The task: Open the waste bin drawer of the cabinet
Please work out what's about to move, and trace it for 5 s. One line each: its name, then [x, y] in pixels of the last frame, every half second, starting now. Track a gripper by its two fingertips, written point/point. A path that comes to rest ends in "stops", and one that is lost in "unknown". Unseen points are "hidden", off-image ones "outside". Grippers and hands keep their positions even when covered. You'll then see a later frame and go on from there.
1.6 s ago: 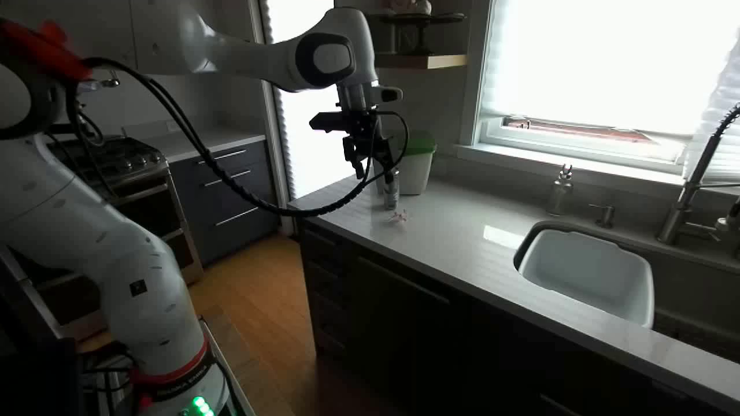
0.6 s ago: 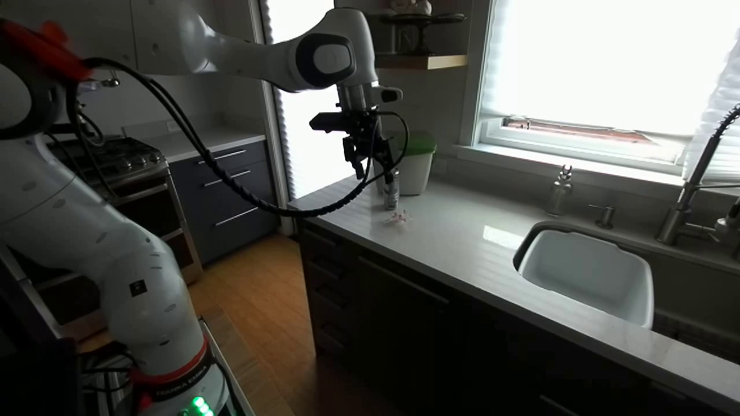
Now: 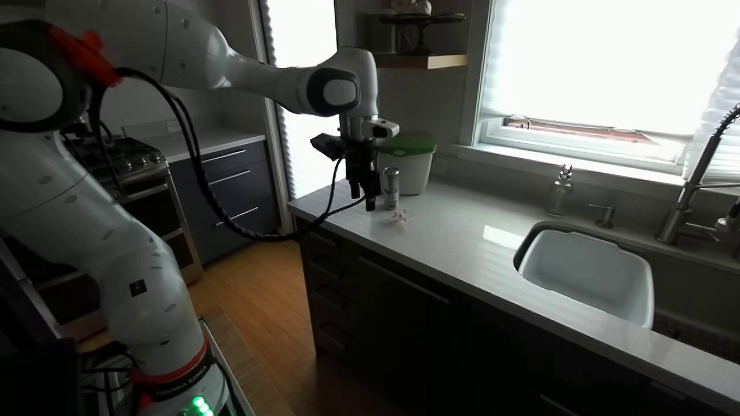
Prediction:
gripper: [372, 211]/[357, 199] [352, 252]/[350, 233] [362, 279]/[366, 253] [363, 276]/[366, 251] [360, 294]/[365, 266] [368, 305]/[372, 275] [384, 304]/[391, 275] [387, 305]/[394, 276] [392, 303]/[400, 274] [398, 305]/[408, 277] [405, 312]/[415, 284]

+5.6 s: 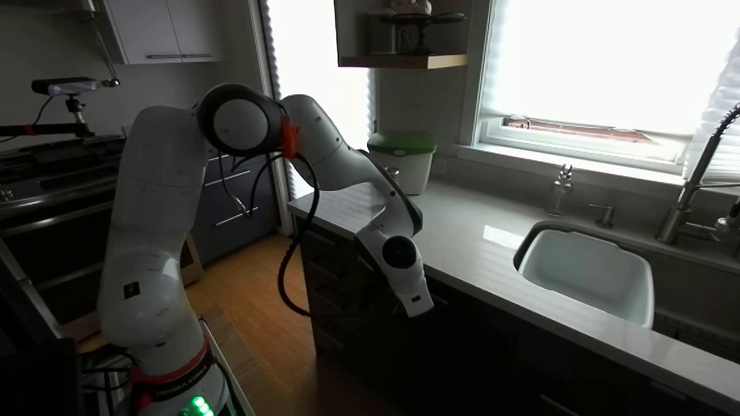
dark pull-out waste bin drawer: [404, 332] [404, 332] [390, 343] [379, 350] stops
gripper: [406, 315]/[416, 287] [400, 319]/[411, 293] [375, 346]/[390, 315] [354, 378]/[373, 343] [340, 371]/[359, 336] [348, 355]/[361, 317] [370, 320]/[368, 286] [372, 316]/[368, 283] [373, 315]/[365, 283] [380, 314]/[363, 286] [389, 322]/[365, 300]

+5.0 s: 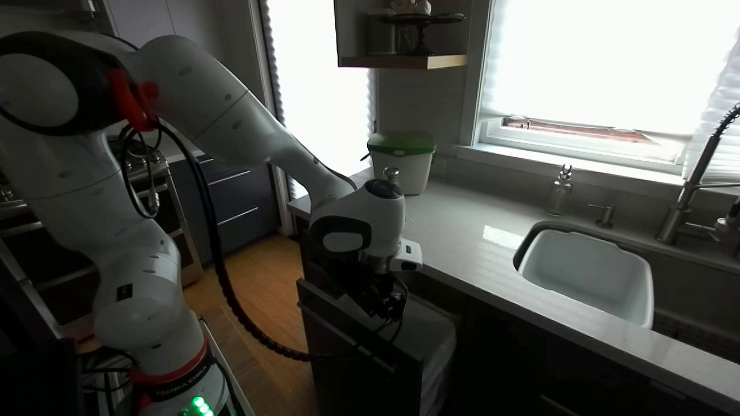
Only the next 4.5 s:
gripper: [389, 322]/[365, 300] [392, 326]/[365, 308] [393, 326]/[365, 310] [392, 339]/[364, 323] [380, 364]/[353, 346] [370, 368]/[344, 349] [379, 347]/[353, 330] [371, 315]/[347, 301] [351, 275]/[334, 261] [349, 250]/[339, 234]

